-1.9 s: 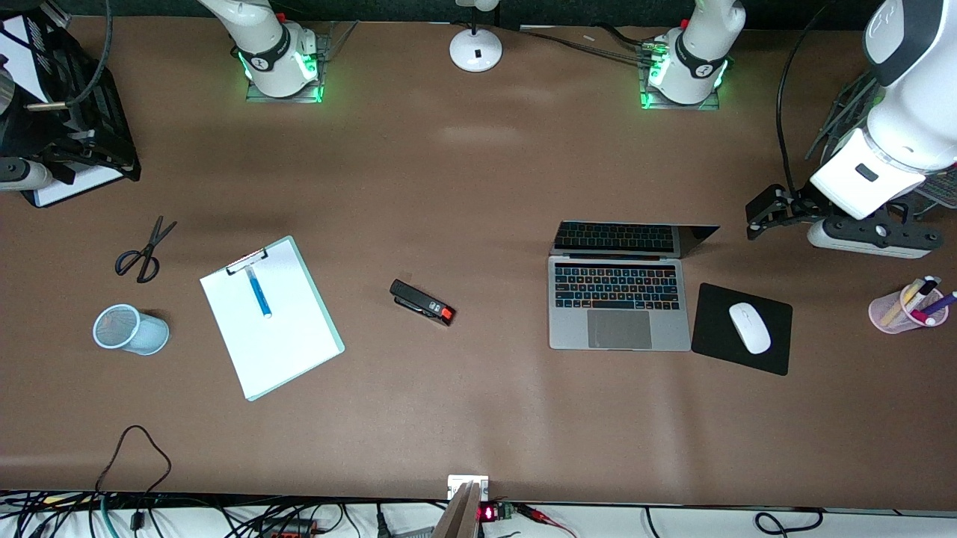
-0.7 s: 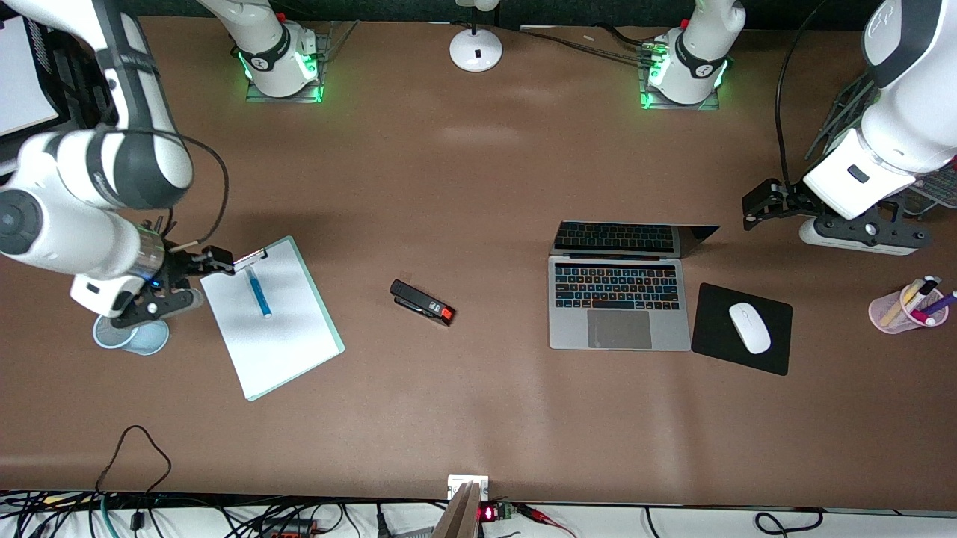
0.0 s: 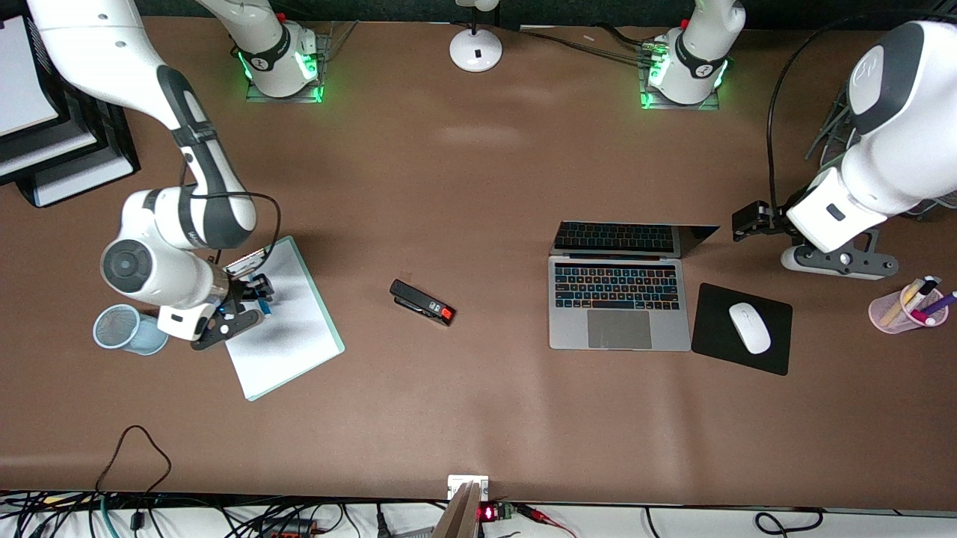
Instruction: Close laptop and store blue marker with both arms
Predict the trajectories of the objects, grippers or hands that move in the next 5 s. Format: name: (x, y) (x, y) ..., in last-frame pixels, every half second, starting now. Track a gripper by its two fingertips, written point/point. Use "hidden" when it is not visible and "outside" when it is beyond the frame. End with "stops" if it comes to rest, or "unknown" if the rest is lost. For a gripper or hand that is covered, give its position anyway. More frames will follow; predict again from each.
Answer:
blue marker: (259, 291) (259, 291) (259, 291) (259, 291) (249, 293) (180, 305) (127, 318) (120, 322) (121, 326) stops
robot's left gripper: (736, 237)/(790, 243) (753, 238)/(807, 242) (760, 238)/(785, 240) (757, 231)/(758, 232) (730, 223)/(730, 223) (692, 194)/(692, 194) (640, 195)/(641, 195) (635, 217)/(635, 217) (630, 246)/(630, 246) (628, 275)/(628, 275) (633, 302)/(633, 302)
robot's right gripper: (243, 311)/(267, 299) (253, 320)/(273, 308) (257, 321)/(276, 310) (261, 320)/(275, 311) (256, 325)/(262, 321) (206, 336)/(214, 331) (164, 336)/(170, 329) (126, 339)/(131, 331) (112, 350)/(117, 342) (123, 342)/(127, 334) (116, 343)/(127, 321)

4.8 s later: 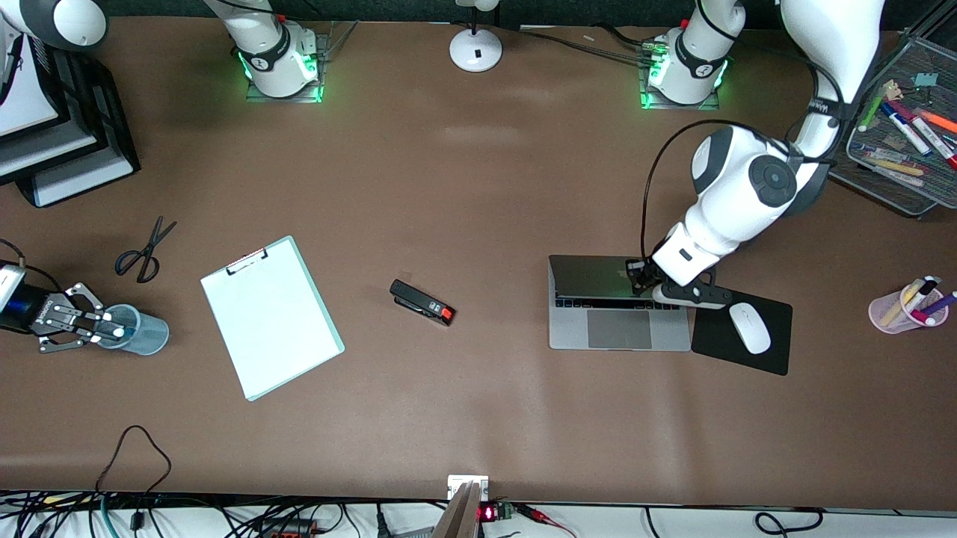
robot's left gripper: (633, 292)/(634, 292) (629, 317)/(629, 317) (627, 337)/(627, 337) (623, 341)/(624, 341) (633, 345)/(633, 345) (664, 319)/(669, 319) (675, 289)/(715, 293) (691, 263)/(746, 268) (711, 241)/(770, 244) (764, 207)/(823, 212) (783, 187)/(843, 195)
robot's right gripper: (123, 339)/(128, 329) (103, 350)/(121, 309) (103, 339)/(127, 299) (120, 297)/(161, 273) (122, 225)/(173, 215) (106, 170)/(162, 167) (105, 143)/(163, 143) (97, 151)/(156, 151) (101, 165)/(159, 165) (98, 179)/(157, 176) (98, 178)/(157, 175)

